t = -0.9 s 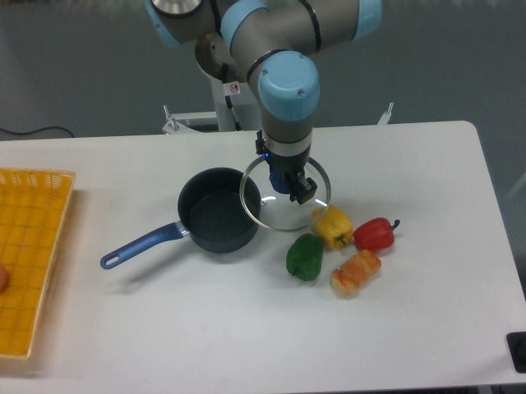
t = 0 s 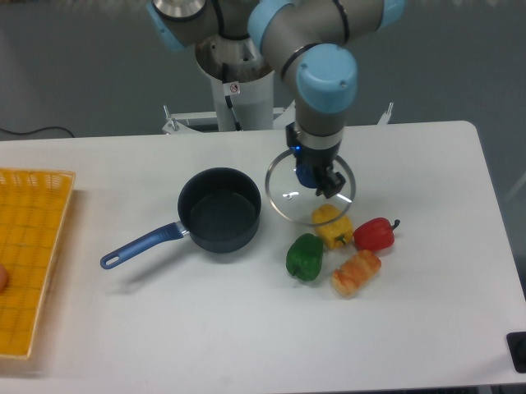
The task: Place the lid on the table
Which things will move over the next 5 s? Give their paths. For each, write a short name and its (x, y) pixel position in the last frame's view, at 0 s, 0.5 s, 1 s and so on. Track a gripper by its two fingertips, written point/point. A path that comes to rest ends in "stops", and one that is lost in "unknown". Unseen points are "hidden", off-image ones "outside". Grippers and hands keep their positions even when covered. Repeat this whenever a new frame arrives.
glass lid with blue knob: (310, 187) (339, 177) (368, 167) (394, 169) (407, 172) (412, 174) (414, 181) (416, 187) (417, 190) stops
gripper: (316, 192)/(300, 170) (351, 180)/(336, 158) (374, 171)/(361, 149) (403, 175)/(389, 153) (416, 178)/(403, 156) (421, 179)/(408, 158) (424, 186)/(411, 164) (424, 191)/(411, 171) (426, 196)/(413, 175) stops

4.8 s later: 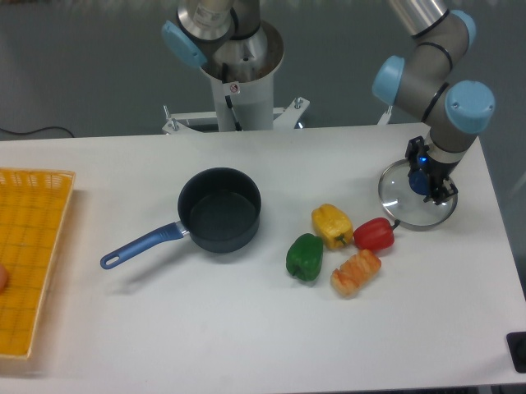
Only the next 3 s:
gripper: (427, 197)/(414, 177) (426, 199)/(413, 178) (426, 199)/(413, 178) (425, 199)/(412, 179) (428, 202)/(411, 174) (431, 203)/(411, 171) (441, 193)/(419, 160)

